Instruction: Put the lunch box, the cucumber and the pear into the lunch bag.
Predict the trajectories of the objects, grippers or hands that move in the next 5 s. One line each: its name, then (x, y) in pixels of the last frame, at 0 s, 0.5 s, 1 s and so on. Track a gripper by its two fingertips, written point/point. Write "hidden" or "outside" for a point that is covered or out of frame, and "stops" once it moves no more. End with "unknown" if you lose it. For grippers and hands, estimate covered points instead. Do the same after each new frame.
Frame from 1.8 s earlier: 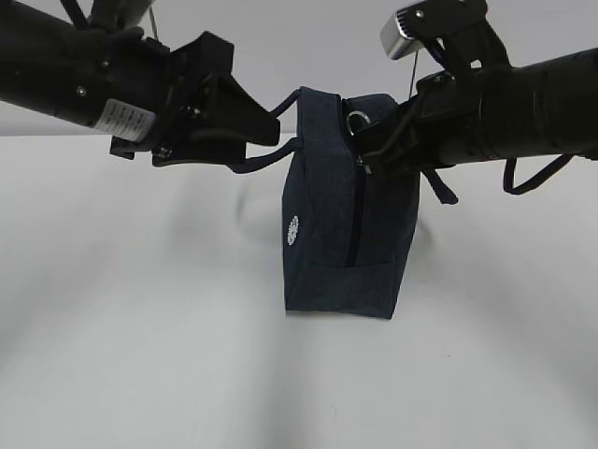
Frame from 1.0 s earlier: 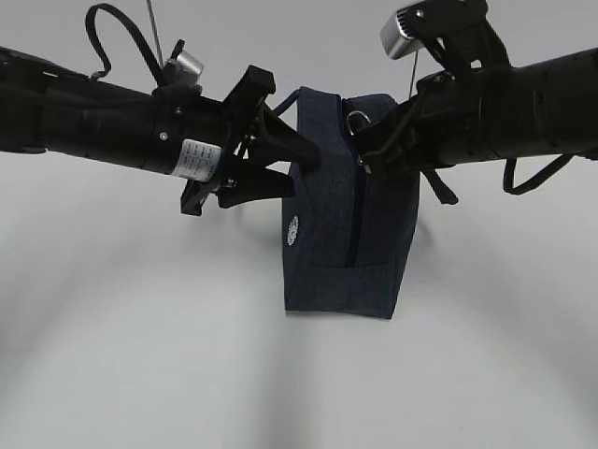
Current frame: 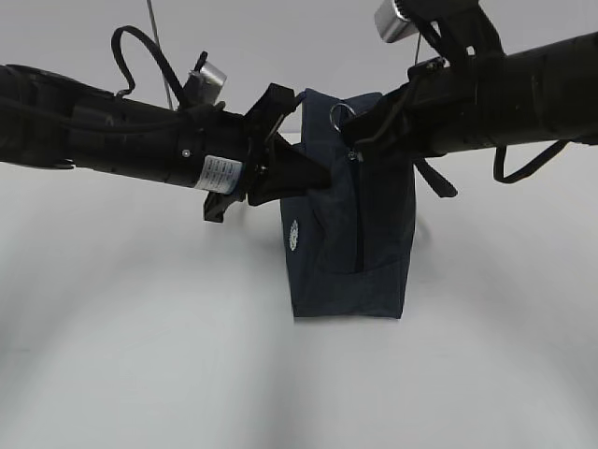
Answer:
dark blue lunch bag: (346, 206) (347, 224) (350, 239) (349, 247) (346, 246) stops
robot's left gripper: (332, 184)/(333, 184) (337, 211)/(337, 210) (338, 234)/(339, 234) (336, 242)/(336, 241) (275, 236)/(291, 216) (183, 138)/(208, 105) (218, 106)/(242, 76) (275, 130)/(298, 103) (296, 138)/(321, 112) (310, 145)/(327, 129) (314, 140)/(315, 139)
robot's right gripper: (345, 133)/(345, 133) (353, 117)/(353, 117) (339, 92)/(339, 92) (314, 125)/(314, 125) (314, 118)/(314, 118) (316, 121)/(316, 121) (316, 122)/(316, 122) (317, 122)/(317, 122) (317, 123)/(317, 123) (319, 125)/(319, 125) (329, 123)/(329, 123)

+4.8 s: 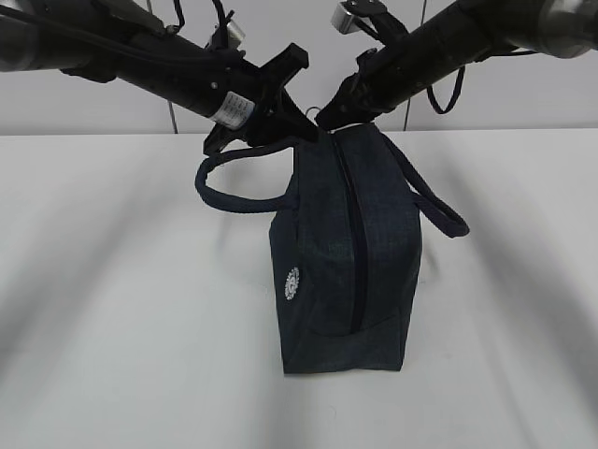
dark blue lunch bag: (344, 245) (344, 245) (337, 232) (334, 223) (324, 238) stops
robot's left gripper: (313, 141)/(317, 137) (316, 141)/(317, 140) (317, 118)/(318, 117) (318, 106)/(319, 105) (275, 130)/(302, 118) (204, 118)/(240, 103) (137, 134)/(181, 129) (83, 111)/(132, 108) (38, 62)/(92, 59) outside/(6, 108) outside
robot's right gripper: (321, 126)/(321, 126) (336, 119)/(336, 119) (331, 122)/(331, 122) (331, 125)/(331, 125) (329, 97)/(343, 91) (352, 87)/(378, 86) (414, 87)/(449, 90) (443, 97)/(483, 101) (496, 115)/(543, 119) (582, 180)/outside outside

